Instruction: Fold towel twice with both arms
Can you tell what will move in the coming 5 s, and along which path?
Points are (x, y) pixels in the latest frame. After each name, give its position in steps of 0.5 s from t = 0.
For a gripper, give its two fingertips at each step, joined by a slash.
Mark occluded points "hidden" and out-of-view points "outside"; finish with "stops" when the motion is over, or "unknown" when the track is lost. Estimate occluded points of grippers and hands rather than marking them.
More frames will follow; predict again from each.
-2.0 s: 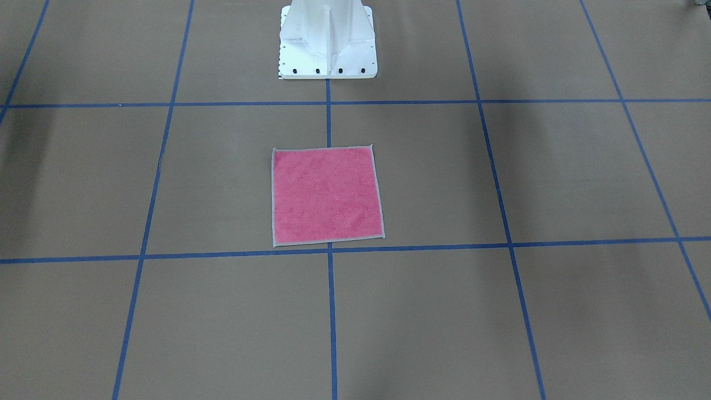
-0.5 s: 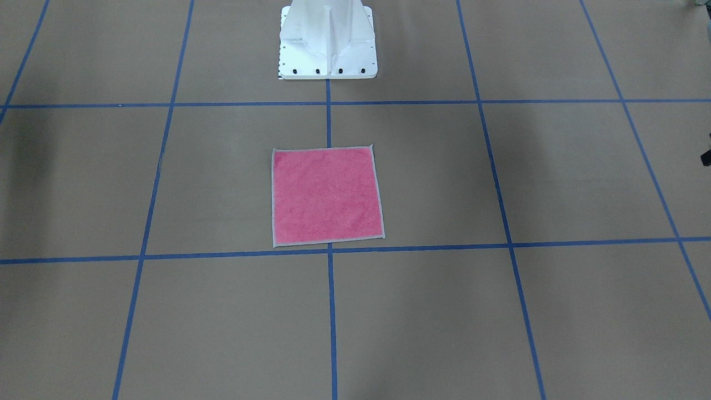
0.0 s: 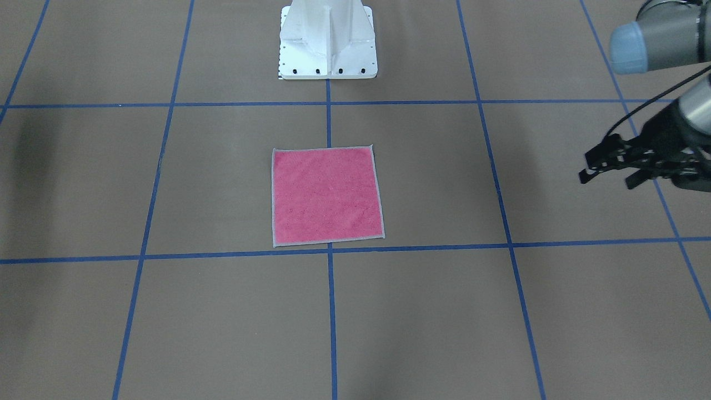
robot's left gripper: (625, 185)/(582, 180) (497, 180)/(460, 181) (435, 162)/(403, 166) (385, 157)/(353, 161) (380, 161)/(349, 165) (377, 161)/(347, 165) (376, 160)/(346, 163) (375, 157)/(345, 160) (372, 151)/(342, 153) (366, 146)/(340, 148) (363, 148)/(345, 149)
robot's right gripper: outside (17, 219)/outside (128, 201)/(93, 200) (190, 178)/(159, 180) (213, 169)/(181, 171) (225, 166)/(194, 168) stops

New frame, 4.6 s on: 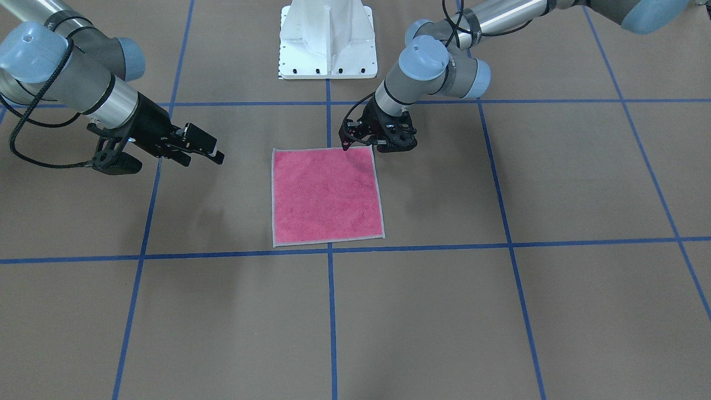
robot's left gripper: (366, 146)/(341, 148) (364, 148)/(347, 149) (366, 151)/(352, 152) (363, 155)/(358, 155) (357, 151)/(357, 151) stops
robot's right gripper: (223, 162)/(192, 165) (222, 162)/(191, 165) (222, 162)/(191, 165) (223, 161)/(192, 164) (235, 155)/(204, 158) (268, 146)/(237, 147) (286, 145)/(255, 145) (292, 155)/(260, 154) (292, 157)/(263, 156) (288, 159)/(270, 158) (279, 159)/(279, 159)

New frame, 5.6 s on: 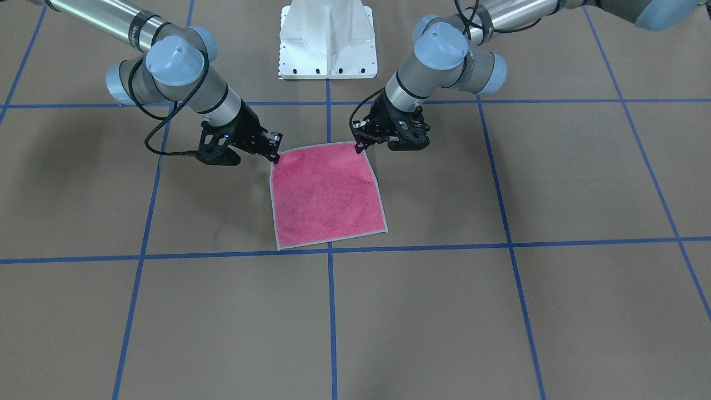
pink and grey towel: (327, 194) (328, 202) (329, 210) (330, 216) stops
robot's left gripper: (356, 151)/(356, 151) (368, 166)/(367, 166) (373, 179)/(372, 179) (369, 192)/(369, 192) (371, 201)/(371, 201) (376, 202)/(375, 202) (378, 201)/(378, 201) (378, 203)/(378, 204) (376, 207)/(376, 207) (377, 208)/(377, 209) (389, 205)/(367, 213)
robot's right gripper: (278, 162)/(278, 162) (277, 174)/(276, 174) (285, 200)/(284, 200) (278, 214)/(278, 214) (275, 218)/(275, 218) (281, 223)/(280, 223) (279, 227)/(279, 227) (278, 228)/(277, 227) (277, 228)/(276, 228) (280, 228)/(273, 227) (291, 228)/(262, 222)

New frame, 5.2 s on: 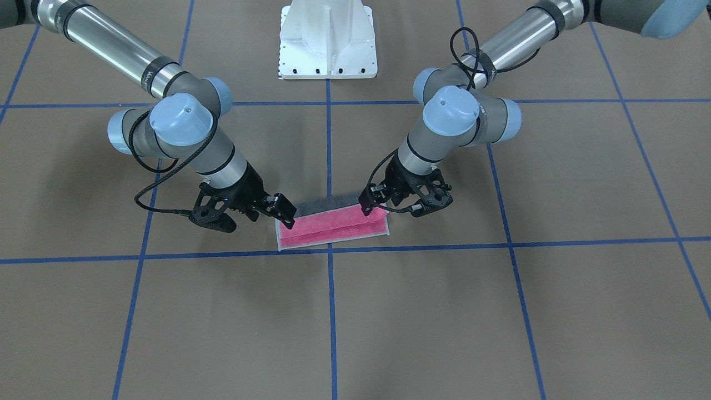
robot's left gripper: (391, 204)/(364, 213) (382, 205)/(354, 215) (375, 209)/(346, 219) (370, 214)/(338, 225) (369, 215)/(337, 225) (368, 220)/(337, 231) (373, 236)/(342, 248) (383, 250)/(351, 264) (408, 270)/(375, 286) (429, 279)/(395, 296) (436, 282)/(403, 299)
robot's right gripper: (292, 228)/(259, 221) (286, 233)/(253, 226) (272, 238)/(239, 231) (255, 243)/(222, 235) (249, 245)/(215, 237) (246, 245)/(212, 238) (244, 245)/(211, 238) (243, 244)/(210, 237) (252, 234)/(219, 227) (286, 217)/(254, 209) (297, 223)/(264, 213)

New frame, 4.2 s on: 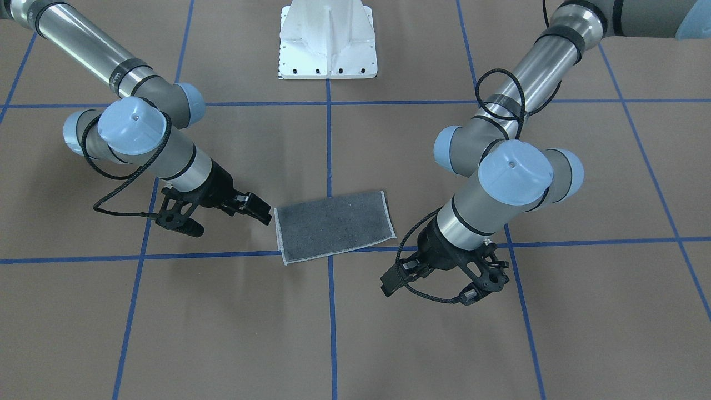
pink and grey towel: (334, 226) (334, 226) (334, 226) (334, 226) (334, 226) (334, 226) (326, 226) (316, 227) (322, 202) (329, 176) (335, 170)
robot's left gripper: (419, 275)/(386, 291) (434, 281)/(400, 298) (437, 283)/(404, 300) (437, 283)/(405, 300) (438, 284)/(406, 301) (440, 284)/(407, 302) (441, 285)/(409, 302) (442, 285)/(409, 303) (443, 286)/(410, 304) (447, 289)/(415, 306) (449, 289)/(416, 307)
robot's right gripper: (268, 224)/(236, 216) (294, 220)/(261, 210) (297, 223)/(264, 213) (298, 221)/(265, 212) (294, 219)/(274, 213) (280, 221)/(277, 220) (274, 225)/(273, 225) (261, 222)/(261, 222) (288, 149)/(287, 149) (326, 124)/(325, 124) (344, 132)/(343, 132)

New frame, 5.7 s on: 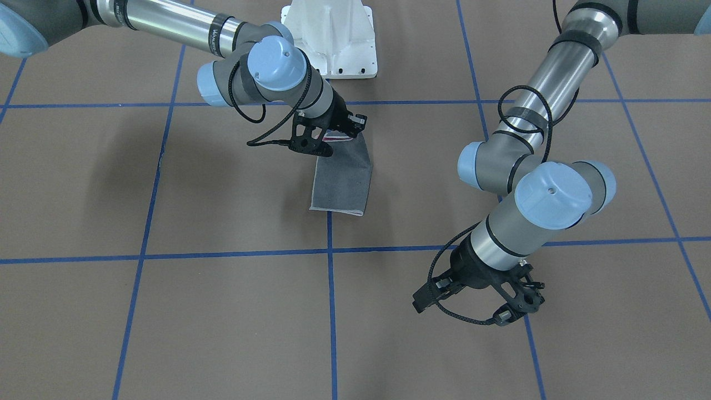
pink and grey towel: (342, 172) (342, 176) (342, 182) (342, 189) (342, 197) (340, 205) (338, 213) (336, 220) stops
robot's right gripper: (356, 135)/(355, 135) (357, 137)/(356, 137) (353, 154)/(353, 153) (350, 172)/(350, 172) (351, 181)/(351, 181) (348, 193)/(348, 193) (337, 212)/(337, 212) (339, 232)/(338, 231) (335, 243)/(335, 242) (337, 247)/(329, 244) (349, 250)/(315, 237)

